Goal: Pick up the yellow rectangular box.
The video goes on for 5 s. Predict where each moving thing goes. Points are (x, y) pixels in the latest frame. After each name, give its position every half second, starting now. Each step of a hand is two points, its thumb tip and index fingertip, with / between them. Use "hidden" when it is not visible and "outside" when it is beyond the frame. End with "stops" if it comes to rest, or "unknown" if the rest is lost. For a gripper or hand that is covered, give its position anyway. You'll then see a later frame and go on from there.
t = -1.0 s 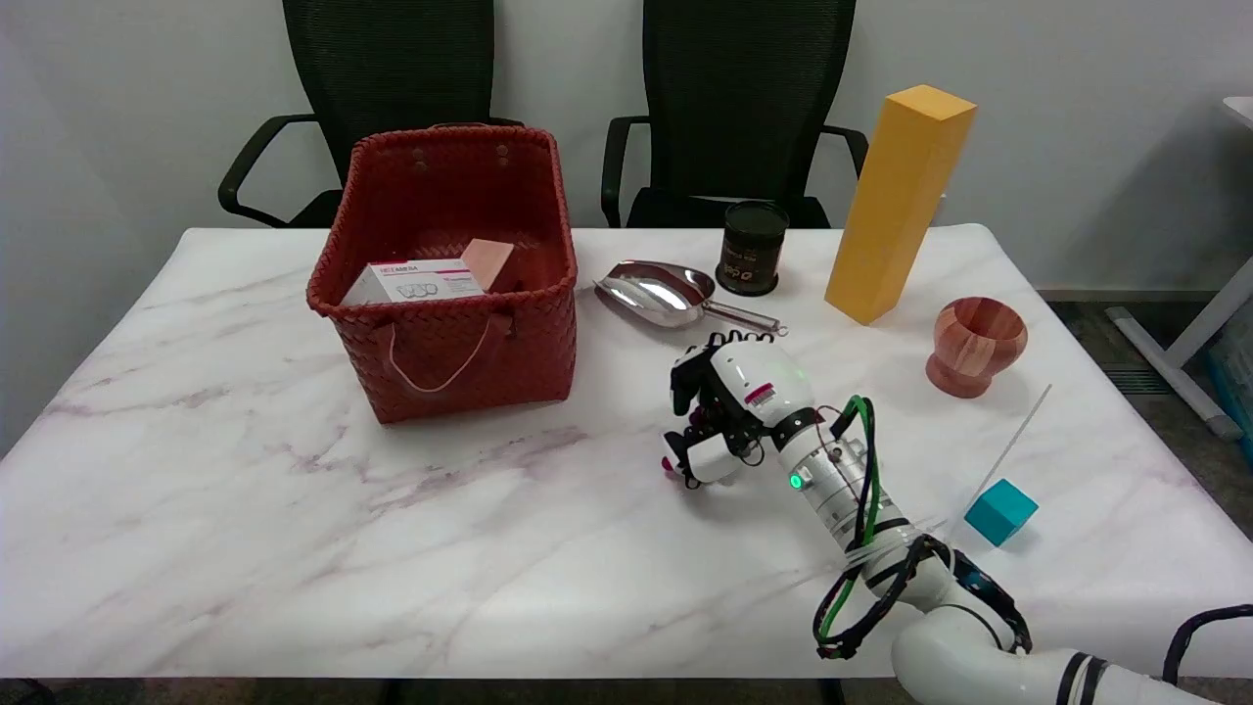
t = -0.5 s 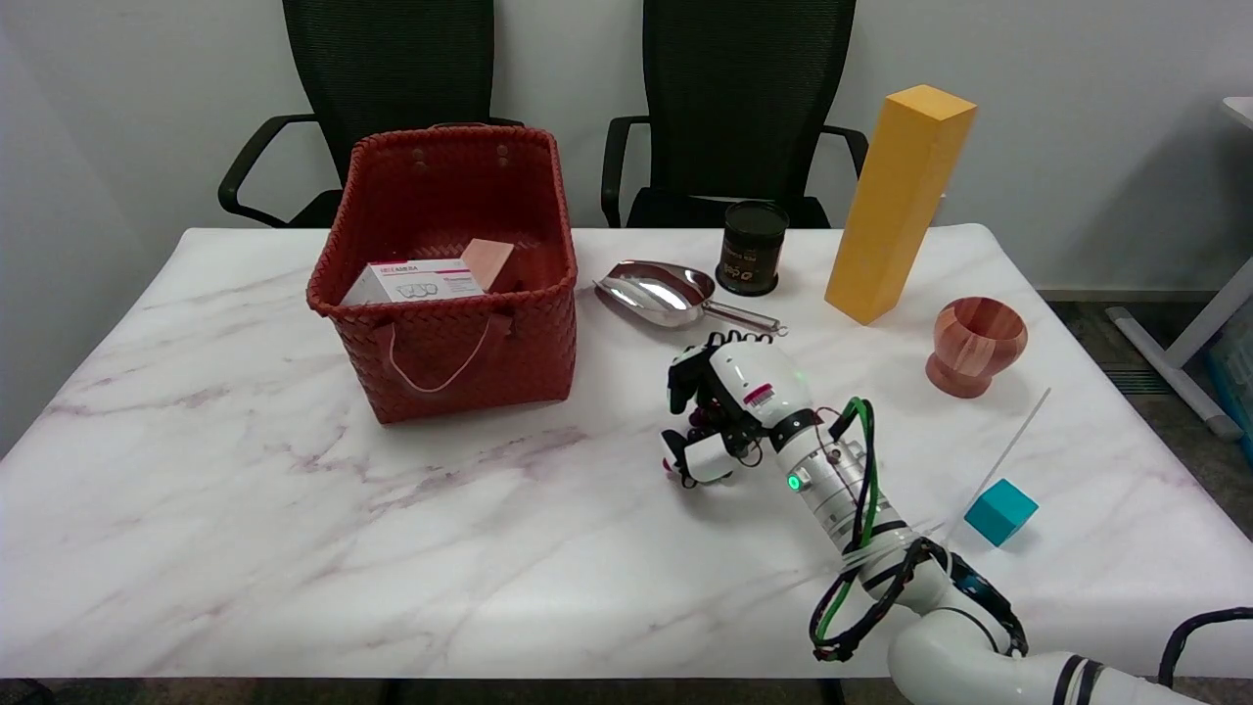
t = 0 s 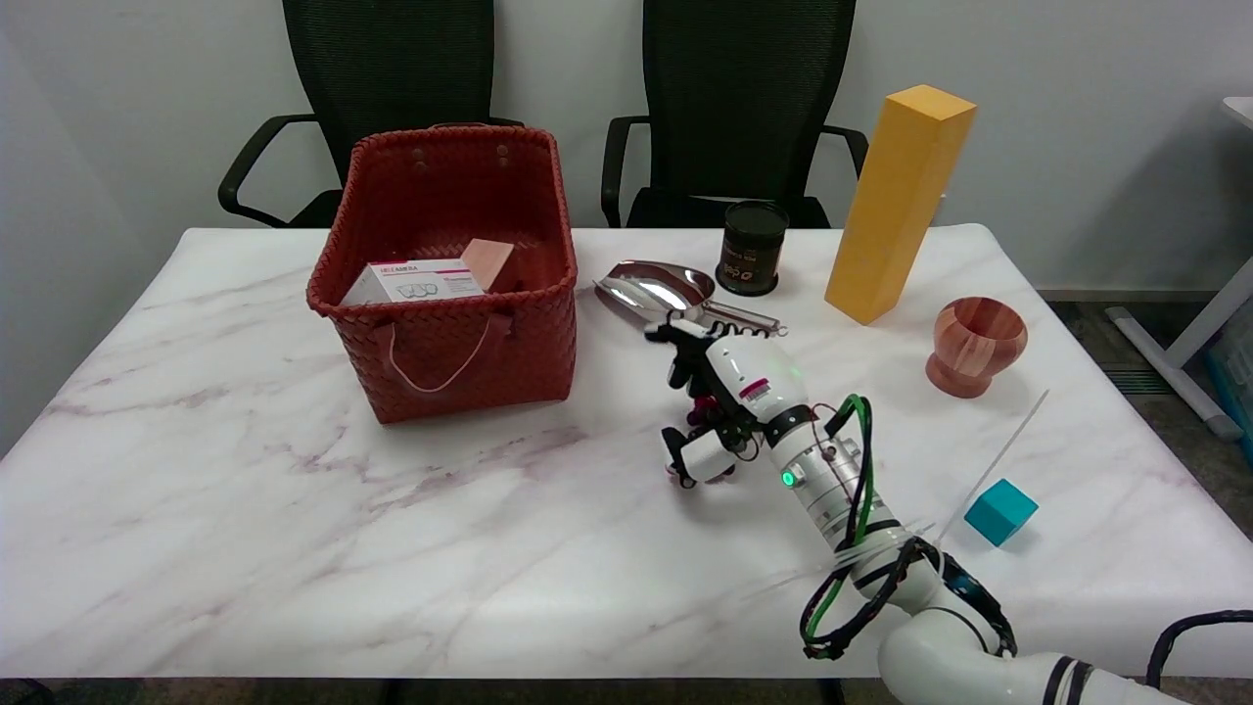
white five-fingered robot hand: (668, 433)/(648, 335) (652, 421)/(664, 268) (658, 396)/(691, 241) (658, 396)/(744, 208) (677, 352)/(797, 182) (717, 288)/(858, 153) (789, 241)/(944, 141) (823, 231)/(982, 149) (850, 222)/(1011, 156) (850, 218)/(1006, 160) (850, 213)/(1000, 164)

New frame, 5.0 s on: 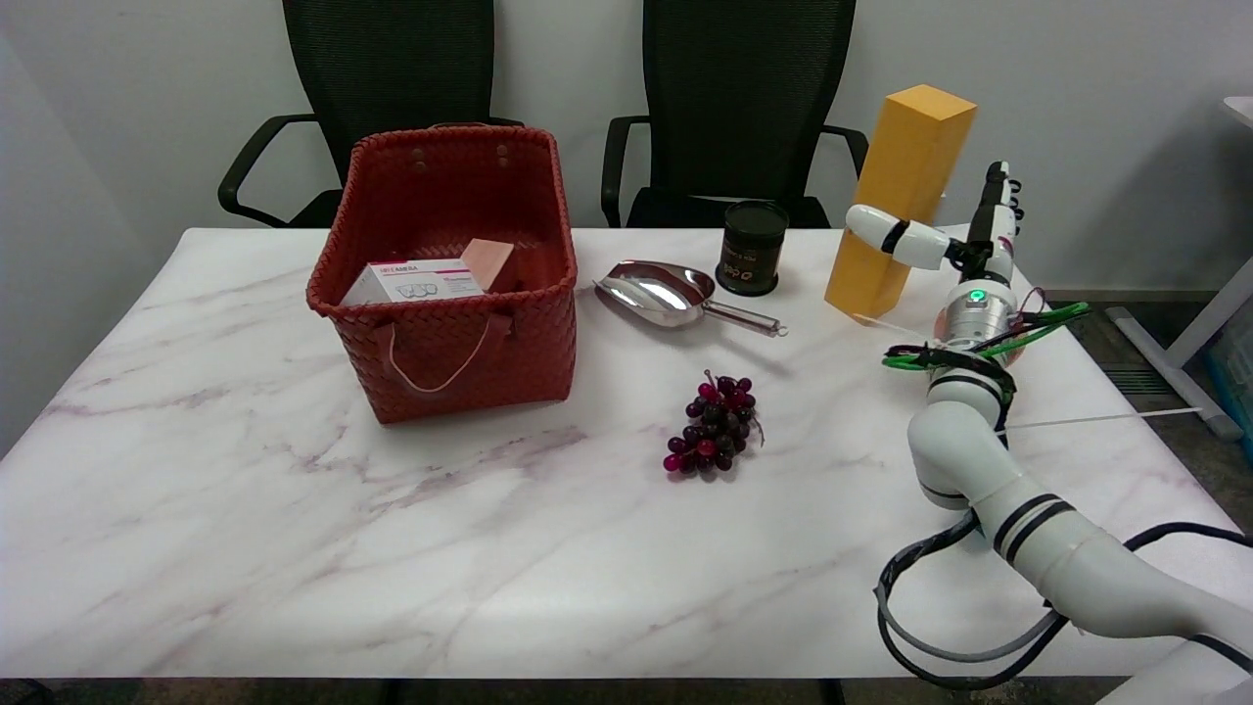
yellow rectangular box: (899, 204) (899, 204) (899, 204) (899, 204) (899, 204) (899, 204) (899, 204) (899, 204) (899, 204) (900, 199) (905, 173)
white five-fingered robot hand: (850, 213)/(1000, 164) (856, 206)/(998, 164) (857, 195)/(991, 161) (849, 182)/(974, 157) (841, 178)/(959, 157) (840, 176)/(952, 159) (843, 177)/(942, 161) (847, 178)/(926, 163) (853, 175)/(918, 164) (855, 168)/(916, 160) (862, 138)/(924, 134)

